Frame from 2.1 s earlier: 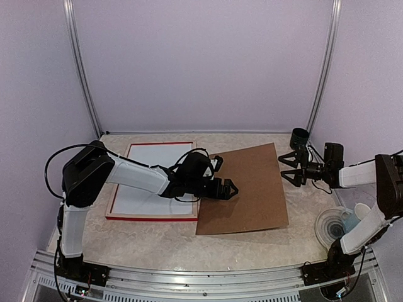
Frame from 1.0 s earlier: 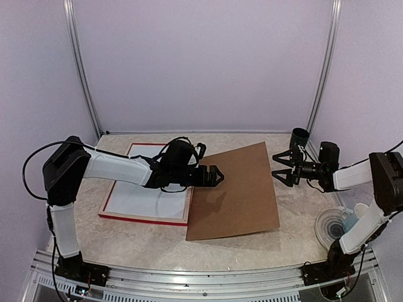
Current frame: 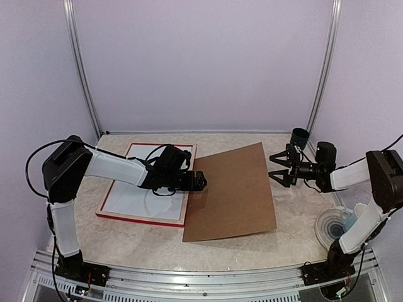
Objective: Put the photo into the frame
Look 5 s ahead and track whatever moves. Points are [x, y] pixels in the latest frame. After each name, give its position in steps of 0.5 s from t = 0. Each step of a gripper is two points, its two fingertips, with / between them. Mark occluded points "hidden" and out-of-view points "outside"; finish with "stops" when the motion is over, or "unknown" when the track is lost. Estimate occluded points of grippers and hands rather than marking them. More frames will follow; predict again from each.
brown backing board: [229, 190] [227, 187] [224, 183] [222, 176] [219, 173] [216, 171] [214, 169] [211, 168] [208, 168] [205, 167] [201, 167]
robot's left gripper: [185, 184]/[206, 184] [185, 187]/[206, 186] [184, 186]/[205, 185] [184, 183]/[205, 182] [184, 183]/[205, 181] [186, 183]/[207, 181] [186, 181]/[207, 179] [181, 176]/[201, 172] [187, 164]/[204, 157] [189, 146]/[203, 135] [192, 136]/[204, 125]
robot's right gripper: [270, 158]/[269, 174] [268, 154]/[265, 169] [255, 150]/[250, 166] [242, 143]/[240, 158] [235, 141]/[235, 154] [228, 136]/[226, 149] [222, 134]/[220, 147] [218, 134]/[216, 148] [217, 135]/[215, 148] [212, 143]/[210, 156] [206, 150]/[205, 164]

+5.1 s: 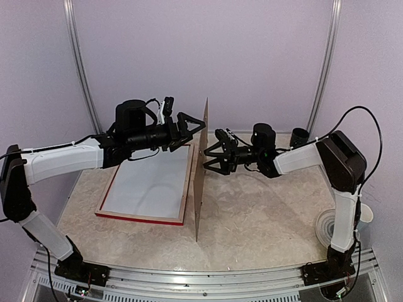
brown backing board: [200, 167] [193, 167] [183, 170] [179, 173] [176, 177] [177, 183] [179, 185] [179, 186] [178, 187] [179, 190] [179, 194]
robot's left gripper: [192, 136]/[204, 125] [180, 141]/[194, 129] [175, 139]/[188, 126] [168, 146]/[180, 135] [160, 157]/[169, 149] [158, 168]/[166, 160] [159, 170]/[167, 161] [156, 172]/[163, 164] [155, 173]/[160, 167] [154, 176]/[156, 174] [154, 183]/[154, 182]
robot's right gripper: [205, 154]/[204, 167] [203, 172]/[206, 183] [203, 183]/[209, 193] [203, 186]/[210, 195] [206, 186]/[213, 194] [212, 186]/[218, 194] [214, 185]/[221, 193] [215, 184]/[222, 192] [216, 184]/[222, 192] [216, 184]/[222, 192] [221, 182]/[229, 190]

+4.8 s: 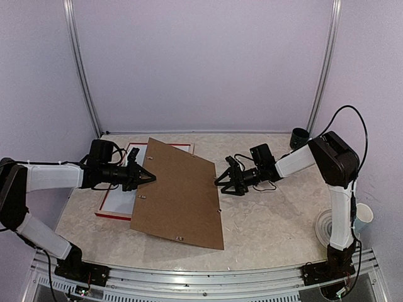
brown backing board: [179, 192] [180, 195] [181, 189] [184, 187] [187, 188] [189, 188] [191, 182] [192, 172] [192, 168] stops
robot's left gripper: [154, 179]/[155, 178] [153, 186]/[153, 185] [152, 182]/[153, 182] [156, 181]/[156, 180] [159, 180]/[159, 180] [160, 180]/[160, 180] [159, 177]/[159, 177] [159, 170]/[159, 169] [157, 166]/[157, 166] [154, 168]/[154, 168] [154, 166]/[153, 166]
robot's right gripper: [217, 184]/[223, 192] [225, 180]/[233, 188] [230, 179]/[240, 186] [230, 177]/[240, 184] [223, 175]/[227, 182] [218, 178]/[218, 182] [221, 171]/[221, 172] [222, 162]/[222, 164] [227, 156]/[224, 155] [229, 153]/[226, 152] [226, 151]/[226, 151]

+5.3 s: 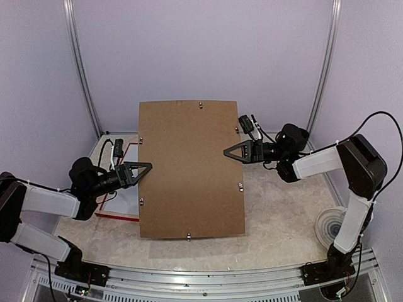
brown backing board: [190, 169] [194, 173] [198, 177] [203, 176] [208, 169] stops
robot's left gripper: [149, 167]/[150, 165] [136, 166]/[141, 158] [143, 159]/[157, 156] [173, 174]/[196, 184] [180, 188]/[202, 206] [175, 190]/[196, 209] [171, 186]/[193, 204] [175, 188]/[196, 205] [176, 188]/[196, 206] [173, 190]/[194, 207] [167, 187]/[188, 203]
robot's right gripper: [225, 153]/[224, 153] [228, 154]/[228, 154] [227, 160]/[227, 160] [231, 161]/[231, 161] [237, 154]/[237, 154] stops

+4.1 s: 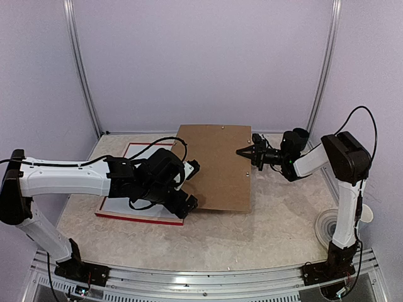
red-edged wooden picture frame: [149, 181] [149, 181] [149, 181] [149, 181] [149, 181] [149, 181] [151, 181] [156, 180] [167, 181] [179, 184] [191, 187]
robot's left gripper: [176, 189]/[196, 207] [171, 189]/[192, 207] [164, 184]/[186, 199] [135, 170]/[159, 173] [111, 173]/[131, 164] [104, 178]/[122, 167] [109, 178]/[123, 170] [116, 178]/[125, 173] [128, 181]/[134, 178] [139, 183]/[143, 182] [150, 188]/[154, 187]

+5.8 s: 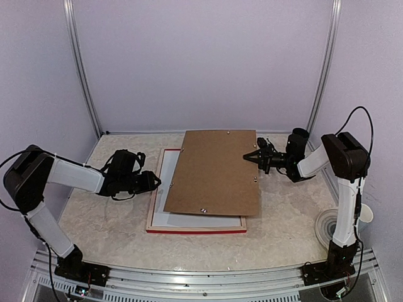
brown backing board: [216, 171] [212, 172] [208, 174] [206, 178] [205, 180] [205, 181] [205, 182] [204, 183] [202, 182] [199, 182] [198, 184]
robot's left gripper: [151, 184]/[160, 182] [145, 176]/[157, 172] [138, 182]/[156, 175] [144, 183]/[159, 176] [148, 183]/[162, 176] [151, 185]/[166, 179] [152, 186]/[167, 180] [152, 187]/[167, 180] stops
robot's right gripper: [245, 157]/[245, 158] [241, 154]/[241, 154] [235, 159]/[235, 159] [232, 162]/[232, 162] [231, 164]/[231, 165] [230, 166]/[230, 167] [229, 166]/[229, 166] [229, 168]/[229, 168] [226, 168]/[226, 168] [223, 168]/[223, 169] [222, 170]/[224, 176]

